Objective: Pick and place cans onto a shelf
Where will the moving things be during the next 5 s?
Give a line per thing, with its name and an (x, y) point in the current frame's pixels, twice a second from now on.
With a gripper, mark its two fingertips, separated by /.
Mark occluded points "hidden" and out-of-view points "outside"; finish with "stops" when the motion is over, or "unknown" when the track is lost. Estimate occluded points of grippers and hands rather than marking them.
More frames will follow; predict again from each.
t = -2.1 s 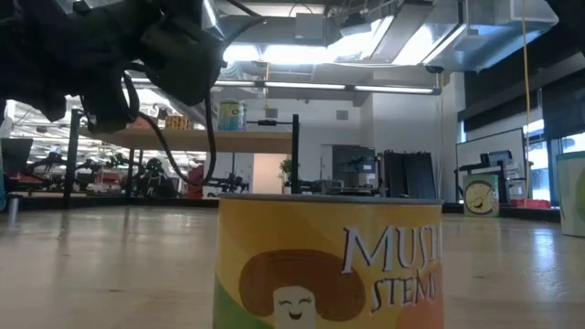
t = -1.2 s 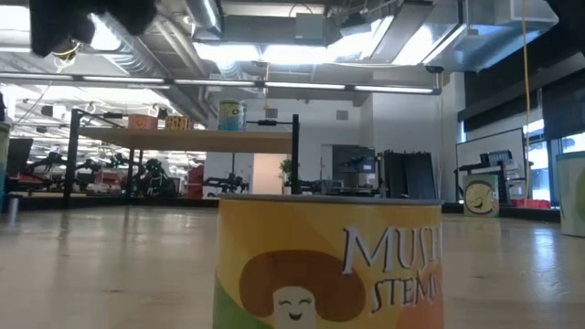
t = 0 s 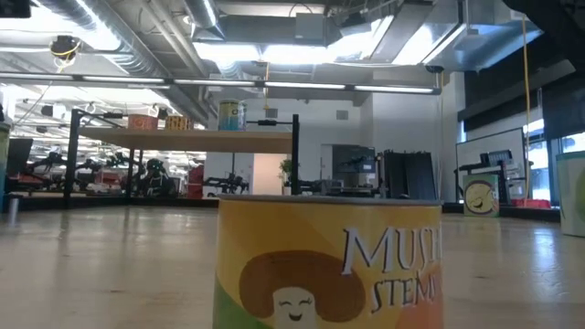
blue and yellow cherries can: (1, 166) (1, 166) (1, 166) (1, 166) (1, 166) (1, 166) (1, 166) (1, 166) (1, 166) (14, 145) (28, 124)
robot's left gripper: (20, 2)/outside outside outside outside (6, 107)/(0, 100) outside outside outside outside outside (24, 105)/(24, 105)

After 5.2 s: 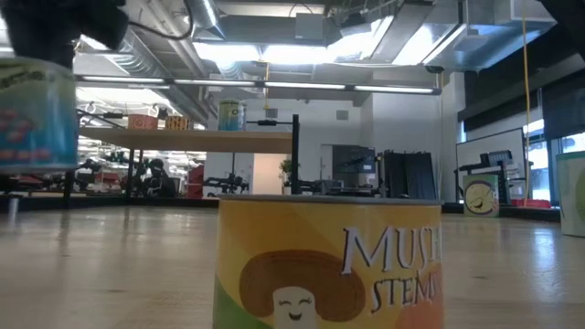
blue and yellow cherries can: (33, 115) (110, 87) (187, 59) (237, 60) (245, 96) (242, 103) (238, 104) stops
robot's left gripper: (39, 88)/(39, 88) (119, 40)/(119, 40) (179, 32)/(179, 32) (227, 42)/(227, 42) (237, 79)/(237, 79) (234, 84)/(234, 84) (234, 86)/(235, 85) (232, 56)/(232, 56) (220, 71)/(220, 71) (204, 93)/(204, 93) (220, 97)/(220, 97)

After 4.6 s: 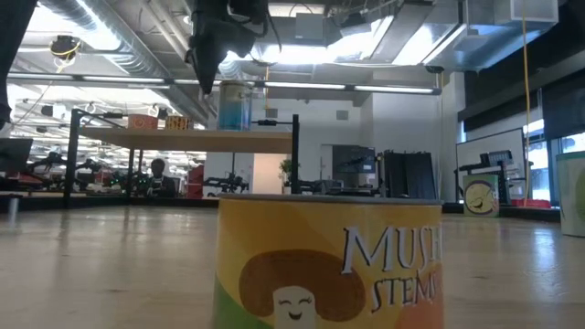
blue and yellow cherries can: (235, 106) (239, 107) (250, 109) (250, 109) (250, 109) (250, 109) (250, 109) (252, 109) (259, 113) (264, 115) (268, 116)
robot's left gripper: (208, 93)/(208, 93) (222, 99)/(222, 99) (242, 105)/(242, 105) (224, 65)/(224, 65) (209, 6)/(209, 6) outside stops
robot's right gripper: outside outside outside outside (262, 3)/(263, 8) (225, 70)/(225, 70) (231, 86)/(231, 86) (238, 91)/(238, 91) (252, 98)/(252, 98) (261, 101)/(261, 101) (269, 102)/(269, 102)

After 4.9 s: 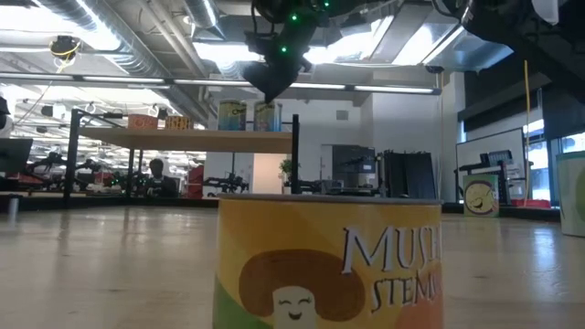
robot's right gripper: (268, 101)/(268, 101) (275, 89)/(275, 89) (332, 27)/(332, 27) outside outside (418, 21)/(418, 21) (480, 63)/(480, 64) (483, 98)/(494, 97) (462, 128)/(472, 126) (462, 161)/(471, 158) (461, 182)/(470, 178)

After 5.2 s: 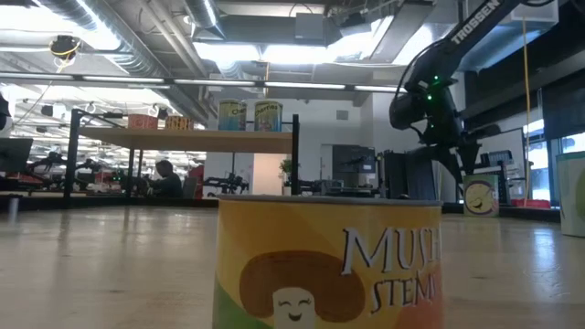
green and pink can with smiling face: (481, 196) (483, 194) (475, 189) (439, 169) (377, 125) (312, 128) (283, 167) (276, 189) stops
robot's left gripper: outside outside outside outside outside outside outside outside outside outside (240, 32)/(243, 27)
robot's right gripper: (461, 183)/(469, 180) (463, 183)/(465, 183) (461, 180)/(461, 180) (422, 161)/(422, 161) (383, 99)/(383, 100) (322, 92)/(322, 92) (273, 138)/(273, 138) (281, 162)/(280, 163) (268, 93)/(265, 99) outside/(301, 5) outside

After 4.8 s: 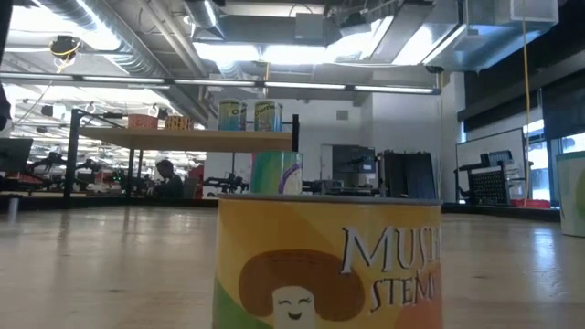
green and pink can with smiling face: (276, 189) (276, 189) (276, 189) (276, 189) (276, 189) (276, 189) (277, 189) (265, 174) (241, 122) (239, 66) (228, 67)
robot's left gripper: (223, 5)/outside (264, 74)/(266, 71) (275, 128)/(279, 127) (274, 133)/(277, 133) (259, 155)/(262, 155) (272, 156)/(275, 156) (278, 165)/(280, 165) (277, 166)/(277, 166) (238, 105)/(238, 105) (226, 51)/(226, 51) (214, 52)/(214, 52)

